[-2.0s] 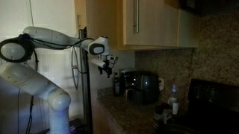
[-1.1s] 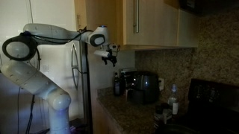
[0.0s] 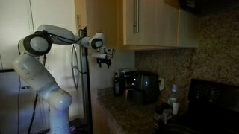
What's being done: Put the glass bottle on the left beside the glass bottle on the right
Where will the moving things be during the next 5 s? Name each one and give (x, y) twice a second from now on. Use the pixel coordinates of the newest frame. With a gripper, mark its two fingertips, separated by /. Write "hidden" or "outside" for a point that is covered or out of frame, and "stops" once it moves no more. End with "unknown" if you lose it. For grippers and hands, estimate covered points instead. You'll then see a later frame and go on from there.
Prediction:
gripper: (109, 68)/(101, 67) (109, 70)/(102, 69) (107, 76)/(101, 74) (110, 74)/(105, 72) (114, 74)/(108, 72) (115, 74)/(110, 73) (117, 75)/(112, 73) (118, 74)/(114, 72) (118, 76)/(115, 75) (117, 77)/(116, 76) (119, 77)/(118, 76)

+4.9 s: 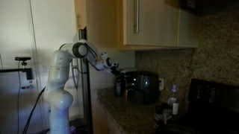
dark glass bottle: (119, 86) (121, 88) (122, 90) (122, 93) stops
gripper: (119, 77)/(117, 76) (121, 77)/(120, 77) (122, 79)/(121, 79) (121, 82)/(120, 82) (119, 92)/(118, 92) (115, 85)/(113, 83) (113, 77)/(111, 75) (116, 77)/(114, 75) (119, 80)/(117, 78) (122, 81)/(120, 80) (124, 82)/(124, 81)

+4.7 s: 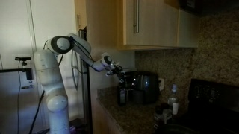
dark glass bottle: (122, 93) (122, 94) (123, 95) (124, 98) (127, 101) (130, 104) (137, 102) (146, 101) (149, 101) (156, 101) (158, 99)
gripper: (123, 82)/(122, 80) (124, 82)/(124, 81) (125, 82)/(125, 81) (126, 84)/(127, 83) (135, 92)/(136, 91) (137, 93)/(138, 92) (139, 89)/(141, 88) (146, 89)/(148, 87) (150, 89)/(152, 88) (156, 88)/(158, 87) (157, 89)/(159, 87)

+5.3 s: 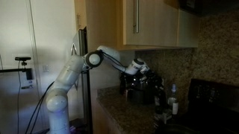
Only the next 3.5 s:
dark glass bottle: (160, 99) (162, 98) (163, 97) (164, 97) (166, 96) stops
gripper: (160, 89)/(163, 87) (163, 88)/(166, 87) (163, 89)/(166, 88) (160, 88)/(168, 85) (160, 87)/(170, 83) (164, 82)/(172, 77) (160, 85)/(169, 81) (159, 85)/(166, 79)

